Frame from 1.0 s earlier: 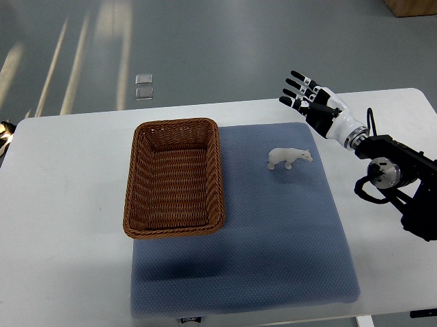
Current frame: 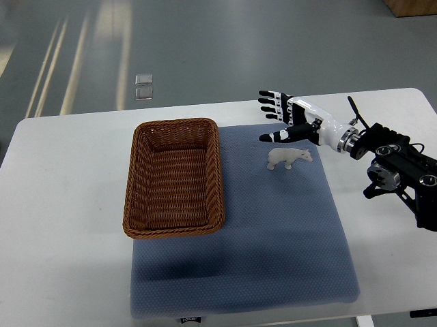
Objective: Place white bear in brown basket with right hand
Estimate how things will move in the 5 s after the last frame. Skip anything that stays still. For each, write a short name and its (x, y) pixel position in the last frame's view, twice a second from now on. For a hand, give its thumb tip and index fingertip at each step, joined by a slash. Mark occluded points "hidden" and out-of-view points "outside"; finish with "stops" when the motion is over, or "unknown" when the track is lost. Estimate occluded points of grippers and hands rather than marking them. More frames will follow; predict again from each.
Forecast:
white toy bear: (290, 158) (290, 158) (290, 158) (290, 158) (289, 159) (286, 157) (259, 145) (200, 148) (171, 186) (179, 208) (180, 209)
right robot hand: (260, 138)/(259, 93) (271, 155)/(257, 110) (280, 169)/(256, 125) (282, 167)/(259, 133) (280, 165)/(263, 147) (275, 163)/(263, 152) (249, 151)/(235, 141) (191, 155)/(175, 146) (158, 169)/(135, 143) (182, 135)/(165, 85) (233, 105)/(241, 72)

